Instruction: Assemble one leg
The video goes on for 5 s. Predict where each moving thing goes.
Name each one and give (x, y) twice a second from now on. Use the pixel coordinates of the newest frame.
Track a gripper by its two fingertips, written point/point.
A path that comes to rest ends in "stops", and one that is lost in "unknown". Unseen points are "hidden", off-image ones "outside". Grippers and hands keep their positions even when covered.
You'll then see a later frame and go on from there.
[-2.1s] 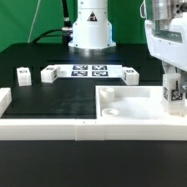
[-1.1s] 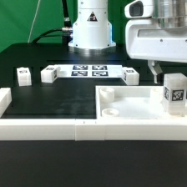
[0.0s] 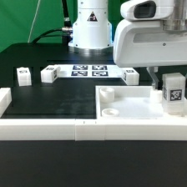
gripper: (160, 89)/(183, 88) (164, 89)/(181, 88) (166, 89)/(182, 91) (173, 88)/(182, 93) (181, 88)/(183, 93) (173, 85)/outside (161, 86)/outside (155, 89)/outside (165, 90)/(182, 91) (166, 89)/(183, 91) (171, 89)/(184, 93)

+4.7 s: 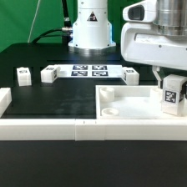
gripper: (168, 89)/(183, 92) (174, 88)/(184, 94) (177, 88)/(182, 95) (174, 84)/outside (161, 85)/outside (157, 88)/outside (153, 93)/outside (163, 93)/(180, 93) (163, 93)/(180, 94) (166, 91)/(181, 96) (172, 91)/(178, 97)

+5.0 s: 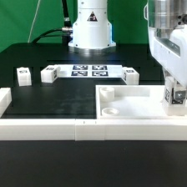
gripper: (172, 91)/(178, 97) (173, 91)/(177, 97) (165, 89)/(185, 100) (157, 92)/outside (156, 94)/outside (167, 94)/(184, 95) (166, 94)/(183, 96) (167, 93)/(180, 97) (172, 92)/(175, 98) (174, 92)/(173, 97) (174, 90)/(172, 101)

